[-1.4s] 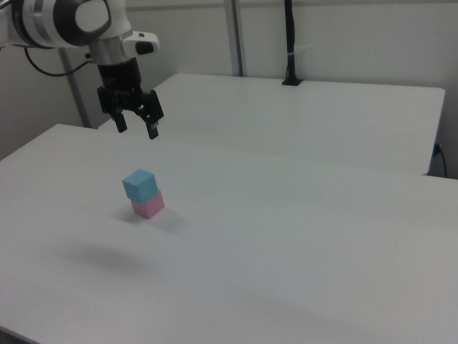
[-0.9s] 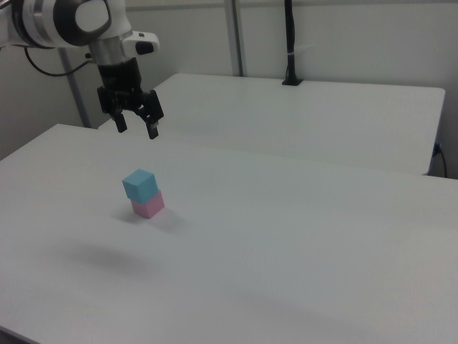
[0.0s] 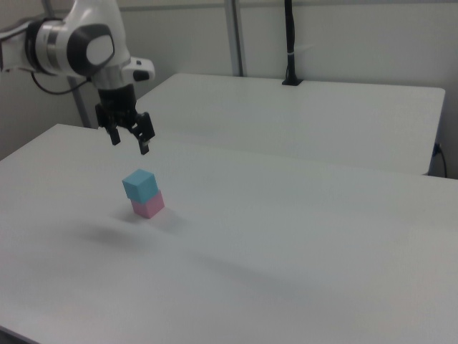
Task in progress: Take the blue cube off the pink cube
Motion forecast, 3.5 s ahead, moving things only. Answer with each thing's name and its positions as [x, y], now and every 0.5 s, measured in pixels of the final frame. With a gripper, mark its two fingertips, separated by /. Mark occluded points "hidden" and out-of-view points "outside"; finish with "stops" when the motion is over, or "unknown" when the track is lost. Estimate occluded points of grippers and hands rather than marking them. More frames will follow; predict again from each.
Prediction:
blue cube: [140, 186] [140, 186] [140, 186] [161, 193] [187, 200] [213, 208] [218, 211] [220, 213]
gripper: [146, 152]/[120, 144] [142, 177]/[120, 168] [147, 184]/[125, 177] [147, 187]/[135, 183] [184, 177]/[168, 175] [222, 205]/[206, 203] [229, 195]/[201, 192] [175, 147]/[147, 144]

